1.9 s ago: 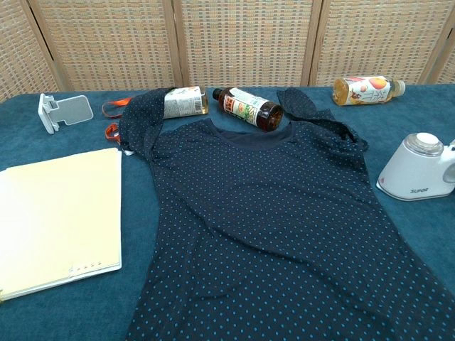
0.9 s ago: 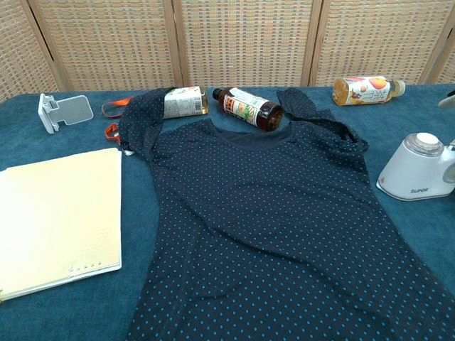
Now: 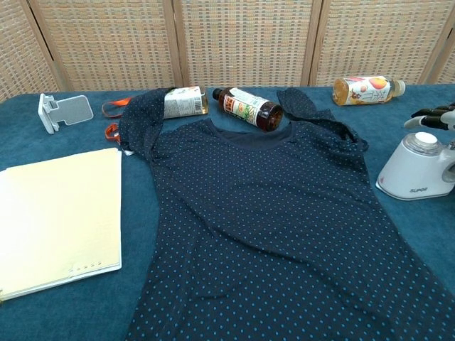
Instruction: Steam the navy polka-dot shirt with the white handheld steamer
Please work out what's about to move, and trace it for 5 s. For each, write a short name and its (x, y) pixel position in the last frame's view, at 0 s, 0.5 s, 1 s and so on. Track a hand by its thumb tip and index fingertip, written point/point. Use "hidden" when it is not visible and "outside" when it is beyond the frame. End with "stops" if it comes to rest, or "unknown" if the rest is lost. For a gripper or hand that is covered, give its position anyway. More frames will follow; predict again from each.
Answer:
white handheld steamer: (424, 167) (413, 161) (408, 155) (402, 117) (346, 47) (251, 130) (243, 205) (273, 214) (321, 200) (328, 199) (298, 223)
right robot hand: (405, 125)/(412, 116) (392, 127)/(399, 118) (412, 138)/(415, 132) (415, 96)/(417, 88) (361, 16)/(358, 7) (260, 101)/(247, 93) (249, 167)/(234, 163) (279, 178)/(263, 173) (329, 168)/(316, 162) (339, 169)/(325, 163) (307, 188)/(292, 182)

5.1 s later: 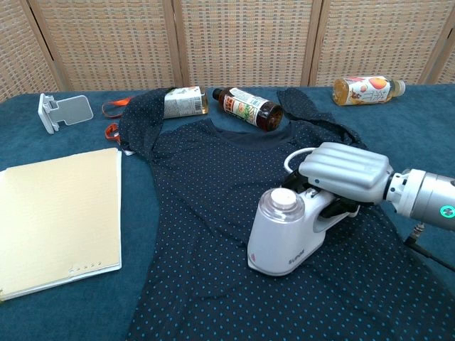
white handheld steamer: (290, 229) (274, 264) (308, 226) (324, 209) (296, 228) (275, 269) (297, 248) (322, 214) (313, 220) (282, 255) (289, 263)
right robot hand: (299, 193)/(283, 188) (277, 219)/(259, 213) (313, 185)/(296, 180) (328, 173)/(313, 168) (302, 189)/(285, 183) (278, 221)/(259, 215) (300, 203)/(282, 197) (326, 177)/(311, 172) (316, 183)/(301, 177) (284, 210)/(267, 204) (289, 213)/(270, 208)

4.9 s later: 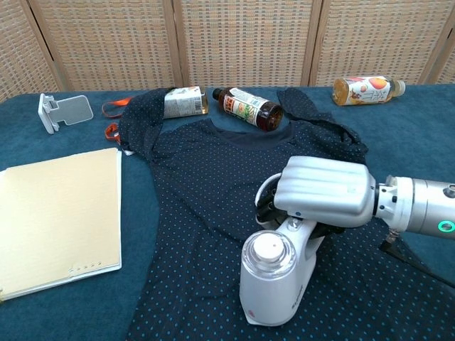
white handheld steamer: (277, 271) (336, 230) (359, 212) (329, 266) (335, 298) (359, 253) (350, 208) (329, 153) (380, 120) (412, 146) (414, 158)
right robot hand: (277, 220)/(258, 215) (337, 187)/(320, 182) (362, 175)/(347, 170) (327, 217)/(308, 212) (325, 242)/(305, 236) (356, 205)/(339, 199) (353, 167)/(338, 161) (338, 120)/(325, 113) (390, 93)/(381, 86) (400, 112)/(400, 102) (396, 116)/(401, 104)

